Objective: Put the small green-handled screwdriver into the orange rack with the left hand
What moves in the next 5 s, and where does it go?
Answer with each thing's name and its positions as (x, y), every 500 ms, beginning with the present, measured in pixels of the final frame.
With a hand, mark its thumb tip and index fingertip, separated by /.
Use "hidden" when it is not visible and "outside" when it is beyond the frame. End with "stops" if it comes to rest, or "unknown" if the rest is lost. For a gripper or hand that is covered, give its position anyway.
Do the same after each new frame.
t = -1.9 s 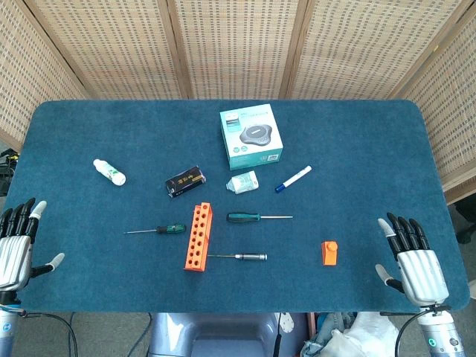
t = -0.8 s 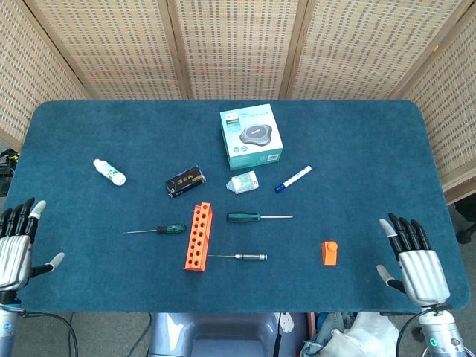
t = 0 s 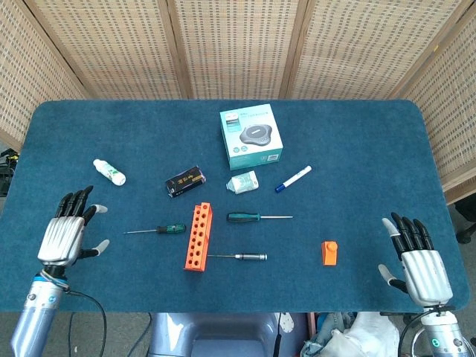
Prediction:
small green-handled screwdriver: (158, 230) (158, 230) (158, 230) (158, 230) (158, 230) (158, 230) (158, 229) (155, 219) (158, 209) (181, 208) (198, 208)
left robot hand: (108, 242)/(106, 210) (142, 235)/(144, 210) (160, 234)/(161, 215) (168, 235)/(169, 218) (174, 235)/(175, 219) (176, 234)/(175, 221) (175, 233)/(174, 221) (170, 222)/(168, 211) (169, 210)/(165, 198) (187, 209)/(181, 196) (204, 210)/(199, 196)

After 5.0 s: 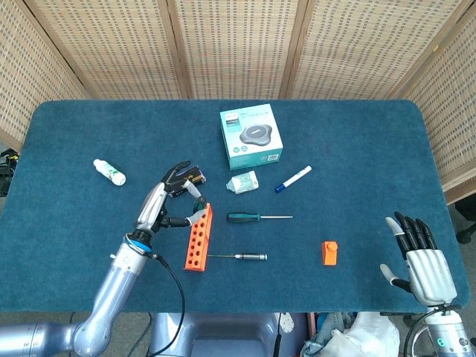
small green-handled screwdriver: (198, 208) (205, 202) (207, 203) (208, 204) (205, 211) (203, 216) (203, 218) (203, 218) (204, 217) (203, 218) (199, 216)
left robot hand: (204, 210)/(199, 196) (212, 204)/(207, 189) (214, 205)/(209, 190) (215, 206)/(210, 192) (210, 213)/(206, 200) (205, 219)/(200, 206) (203, 220)/(199, 208) (201, 220)/(198, 207) (197, 211)/(194, 195) (185, 206)/(183, 182) (172, 218)/(170, 182)

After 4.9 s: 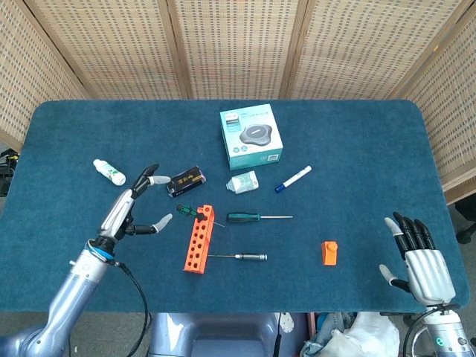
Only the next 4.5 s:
left robot hand: (171, 216)/(169, 179) (174, 228)/(173, 193) (187, 235)/(188, 199) (198, 241)/(201, 204) (203, 239)/(205, 203) (208, 237)/(210, 201) (214, 235)/(217, 200) (218, 234)/(220, 199) (202, 222)/(203, 184) (127, 241)/(123, 195)

